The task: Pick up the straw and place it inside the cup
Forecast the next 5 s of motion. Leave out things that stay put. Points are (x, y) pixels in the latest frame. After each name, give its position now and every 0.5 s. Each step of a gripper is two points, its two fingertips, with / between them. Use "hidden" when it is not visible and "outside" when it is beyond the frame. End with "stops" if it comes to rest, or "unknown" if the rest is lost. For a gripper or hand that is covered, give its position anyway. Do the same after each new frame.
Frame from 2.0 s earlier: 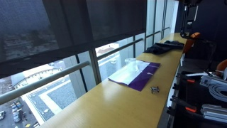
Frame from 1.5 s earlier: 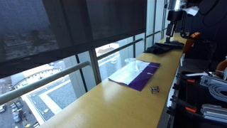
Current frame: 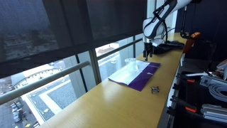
thin white straw: (148, 66) (148, 66) (148, 66) (146, 66) (144, 65) (139, 57) (135, 45) (131, 36) (127, 34) (130, 43) (131, 44)
gripper: (151, 57)/(147, 61) (149, 62)/(145, 66) (147, 65)/(144, 68) (145, 66)/(143, 67) (143, 66)/(143, 66) (138, 57)/(138, 57) (134, 46)/(134, 46) (130, 35)/(130, 35) (125, 31)/(125, 31) (128, 41)/(128, 41) (132, 44)/(132, 44)

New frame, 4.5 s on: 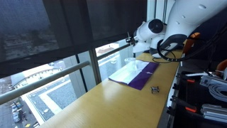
thin white straw: (130, 44) (131, 44) (130, 45) (129, 46) (128, 48) (127, 49) (127, 49) (128, 54) (129, 60) stops
gripper: (129, 41)/(129, 41) (132, 44)/(132, 44) (128, 40)/(128, 40) (127, 42)/(127, 42) (127, 44)/(127, 44) (126, 45)/(126, 45) (126, 46)/(126, 46) (126, 46)/(126, 46) (129, 45)/(123, 47) (132, 43)/(122, 46) (133, 43)/(124, 48)

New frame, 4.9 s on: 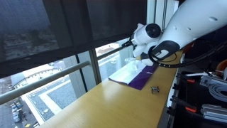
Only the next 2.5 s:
gripper: (133, 41)/(124, 46) (136, 48)/(129, 54) (155, 53)/(151, 61) (160, 54)/(159, 62) (156, 47)/(156, 53) (154, 45)/(154, 51)

